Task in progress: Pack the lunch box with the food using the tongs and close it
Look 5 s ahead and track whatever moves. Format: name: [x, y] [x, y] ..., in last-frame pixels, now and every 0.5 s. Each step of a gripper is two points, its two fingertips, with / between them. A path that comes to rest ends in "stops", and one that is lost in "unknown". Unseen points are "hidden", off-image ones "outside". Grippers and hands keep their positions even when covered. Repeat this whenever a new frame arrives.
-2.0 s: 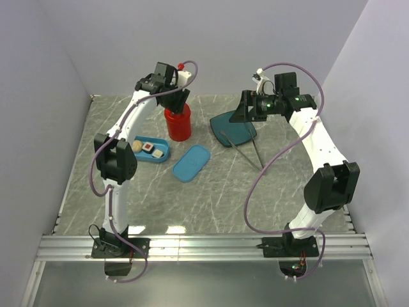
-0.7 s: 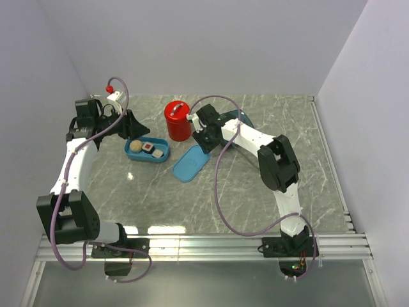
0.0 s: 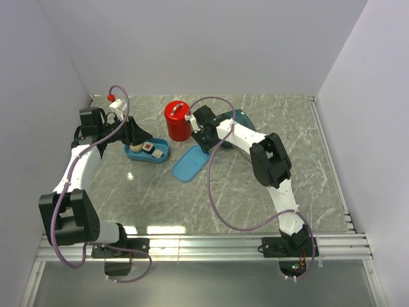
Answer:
blue lunch box lid: [191, 163] [190, 163] [191, 166] [193, 170] [192, 172] [192, 171] [194, 169] [189, 163] [186, 158] [185, 155] [182, 150]
robot's left gripper: [146, 134]/[152, 136] [146, 134]/[152, 136] [154, 143]/[161, 147] [167, 156]/[174, 161] [177, 157]/[183, 163] [183, 160]/[189, 166] [188, 165]/[188, 165] [183, 152]/[184, 153] [176, 151]/[177, 153] [180, 155]/[180, 156] [176, 154]/[176, 154]
robot's right gripper: [205, 152]/[207, 149] [206, 150]/[206, 150] [209, 155]/[209, 155] [207, 154]/[207, 154] [205, 155]/[205, 155] [204, 154]/[204, 154] [208, 155]/[208, 155] [232, 133]/[237, 132] [217, 136]/[222, 138] [194, 156]/[198, 158] [196, 153]/[196, 153]

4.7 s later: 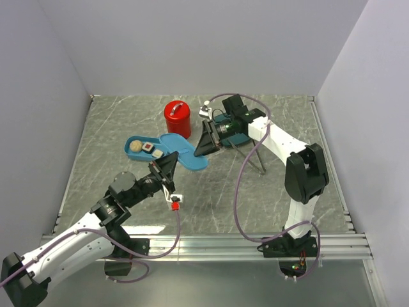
blue lunch box lid: [183, 152] [181, 149] [180, 133] [180, 134] [177, 138] [174, 142] [166, 144] [150, 146] [146, 146] stops
robot's left gripper: [178, 154]/[178, 155] [174, 151]/[175, 157] [151, 146]/[163, 158] [155, 146]/[162, 147] [158, 144]/[163, 142] [158, 147]/[162, 145] [156, 148]/[156, 148] [138, 156]/[138, 156] [138, 154]/[138, 154] [140, 149]/[140, 149] [139, 154]/[140, 147]
robot's right gripper: [194, 155]/[195, 156] [195, 152]/[195, 152] [193, 138]/[193, 138] [193, 138]/[193, 138] [191, 144]/[191, 144] [187, 146]/[187, 146] [183, 145]/[186, 145] [196, 130]/[201, 131] [203, 129]/[208, 130] stops

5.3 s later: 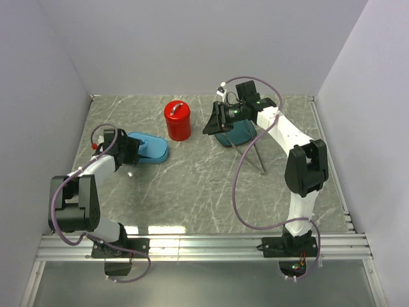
blue lunch box lid: [146, 145] [144, 150] [143, 150] [143, 150] [146, 152] [158, 160] [165, 160] stops
blue lunch box: [146, 151] [144, 155] [144, 156] [144, 156] [148, 157] [163, 163] [171, 162] stops
robot's left gripper: [140, 156]/[143, 143] [137, 165]/[146, 146] [98, 107]/[109, 102] [114, 142]/[116, 140] [126, 153]/[126, 152] [147, 173]/[147, 173] [163, 179]/[163, 179] [142, 162]/[148, 161] [150, 153]/[154, 153] [152, 158]/[157, 158] [154, 160]/[156, 160]
robot's right gripper: [203, 132]/[208, 133] [203, 133]/[208, 134] [207, 141]/[211, 141] [213, 151]/[215, 151] [214, 153]/[217, 153] [216, 159]/[219, 159] [220, 161]/[222, 161] [218, 158]/[221, 158] [201, 156]/[202, 155] [194, 165]/[195, 165] [190, 168]/[191, 168]

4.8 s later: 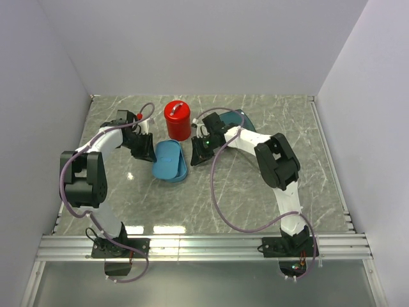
robot's right gripper: [191, 165]/[193, 165] [187, 171]/[189, 171] [183, 173]/[185, 173] [187, 167]/[192, 167] [195, 158]/[200, 158] [194, 158]/[199, 158] [189, 153]/[192, 153] [175, 156]/[178, 155] [175, 155]/[178, 155] [174, 155]/[176, 155] [173, 158]/[175, 157]

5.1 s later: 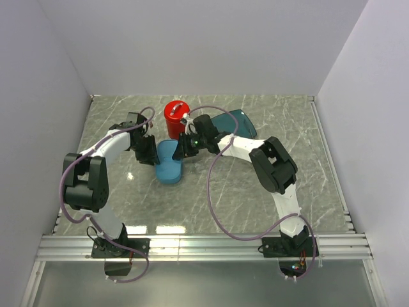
blue lunch box lid: [169, 160] [169, 160] [169, 160] [169, 160] [169, 160] [169, 160] [169, 160] [169, 160] [171, 160] [177, 159] [181, 157]
blue lunch box: [169, 162] [169, 162] [169, 162] [169, 162] [169, 162] [169, 162] [169, 162] [169, 162] [171, 162] [177, 161] [181, 160]
robot's left gripper: [154, 164]/[159, 163] [149, 146]/[162, 143] [151, 139]/[164, 143] [145, 127]/[154, 139] [165, 136]/[169, 152] [171, 146]/[174, 161] [166, 142]/[169, 156] [144, 150]/[148, 164] [155, 154]/[157, 168] [162, 149]/[163, 163] [163, 144]/[166, 161]
robot's right gripper: [173, 158]/[175, 158] [173, 158]/[175, 158] [171, 159]/[174, 158] [175, 148]/[180, 148] [206, 128]/[213, 128] [215, 132]/[222, 132] [217, 134]/[224, 134] [218, 136]/[225, 136] [223, 136]/[230, 136] [226, 135]/[232, 136] [228, 136]/[235, 136]

